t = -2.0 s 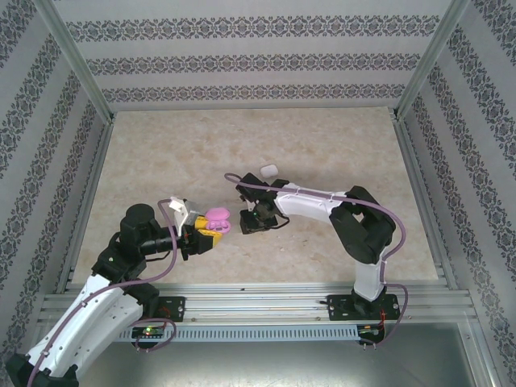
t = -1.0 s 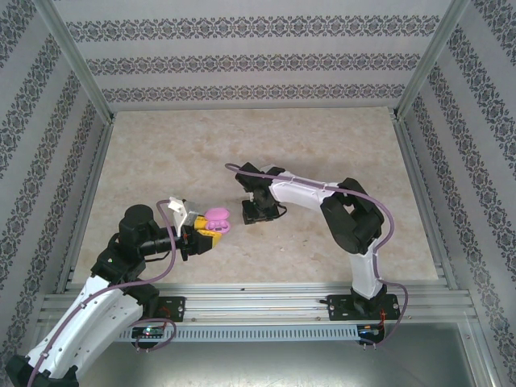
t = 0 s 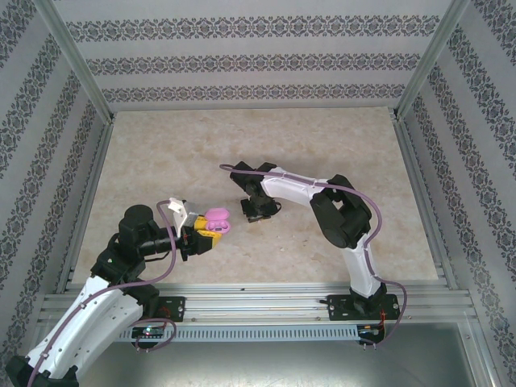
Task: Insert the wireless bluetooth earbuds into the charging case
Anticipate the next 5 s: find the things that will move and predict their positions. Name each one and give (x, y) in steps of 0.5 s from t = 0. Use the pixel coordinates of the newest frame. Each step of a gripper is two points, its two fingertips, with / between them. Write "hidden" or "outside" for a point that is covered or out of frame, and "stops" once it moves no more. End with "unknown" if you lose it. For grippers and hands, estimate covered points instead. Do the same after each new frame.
pink charging case: (217, 220) (218, 218) (222, 211) (226, 204) (227, 201) (227, 201) (227, 202) (227, 202) (227, 203) (229, 205) (234, 204)
pink earbud: (259, 220) hidden hidden hidden hidden hidden hidden hidden (222, 208) (224, 210) (229, 209)
robot's left gripper: (216, 225)/(220, 234) (217, 222)/(221, 231) (224, 210)/(228, 219) (227, 206)/(231, 214) (227, 205)/(231, 214) (227, 205)/(231, 214) (227, 206)/(231, 215) (226, 206)/(230, 215) (226, 207)/(230, 216) (228, 210)/(232, 218) (233, 209)/(237, 216)
robot's right gripper: (256, 220)/(260, 219) (262, 210)/(266, 209) (262, 205)/(266, 204) (226, 205)/(230, 204) (219, 207)/(223, 205) (219, 205)/(225, 203) (217, 206)/(225, 203) (216, 207)/(227, 203) (230, 203)/(241, 199) (286, 184)/(296, 186) (290, 186)/(297, 186)

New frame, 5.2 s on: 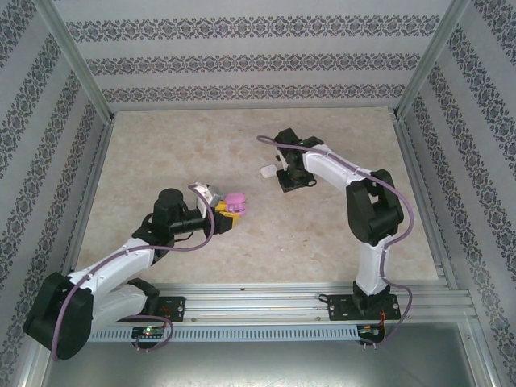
pink charging case: (235, 203) (236, 205) (236, 205) (236, 205) (236, 203) (238, 206) (241, 208) stops
pink earbud: (231, 208) (232, 210) (232, 210) (232, 210) (231, 208) (233, 210) (237, 213) stops
robot's left gripper: (234, 208)/(238, 215) (235, 209)/(239, 216) (235, 210)/(239, 217) (235, 211)/(239, 217) (234, 208)/(238, 215) (234, 208)/(238, 216) (241, 215)/(244, 223) stops
robot's right gripper: (288, 188)/(295, 186) (290, 188)/(296, 184) (289, 190)/(295, 186) (292, 190)/(296, 187) (292, 191)/(295, 189) (278, 199)/(282, 198) (254, 208)/(258, 206) (248, 212)/(253, 211) (248, 213)/(252, 211) (246, 215)/(253, 213) (246, 214)/(256, 211)

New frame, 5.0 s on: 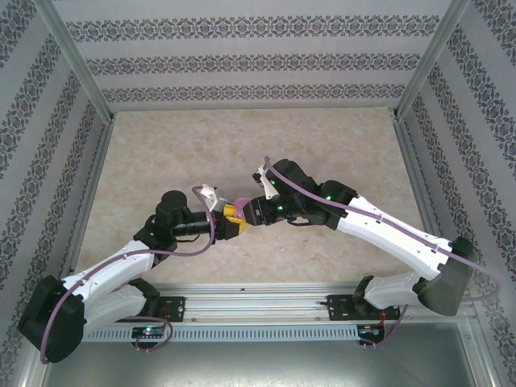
pink charging case: (244, 209) (246, 208) (248, 207) (250, 204) (252, 200) (260, 200) (269, 203) (262, 211) stops
robot's left gripper: (244, 214)/(247, 222) (244, 213)/(247, 221) (247, 211)/(249, 219) (250, 204)/(253, 212) (252, 199)/(255, 206) (249, 193)/(255, 211) (236, 191)/(247, 209) (230, 198)/(244, 212) (227, 197)/(242, 211) (211, 183)/(232, 197) (175, 183)/(202, 190)
robot's right gripper: (246, 214)/(256, 211) (266, 186)/(278, 186) (247, 192)/(258, 194) (251, 199)/(262, 204) (251, 194)/(256, 198) (264, 190)/(267, 195) (272, 201)/(277, 204) (263, 206)/(267, 208) (263, 203)/(272, 206) (284, 185)/(299, 185) (342, 179)/(370, 187)

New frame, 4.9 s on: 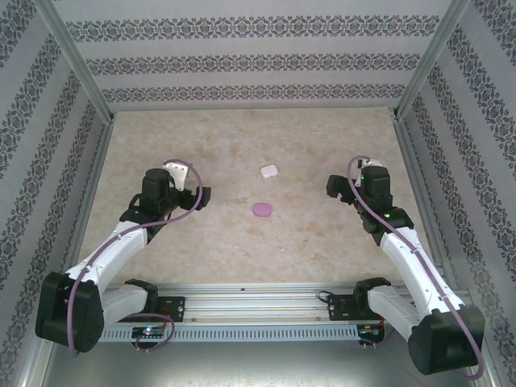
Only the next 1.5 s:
robot's left gripper: (180, 180)/(206, 188) (155, 191)/(184, 193) (152, 186)/(181, 187) (152, 177)/(180, 178)

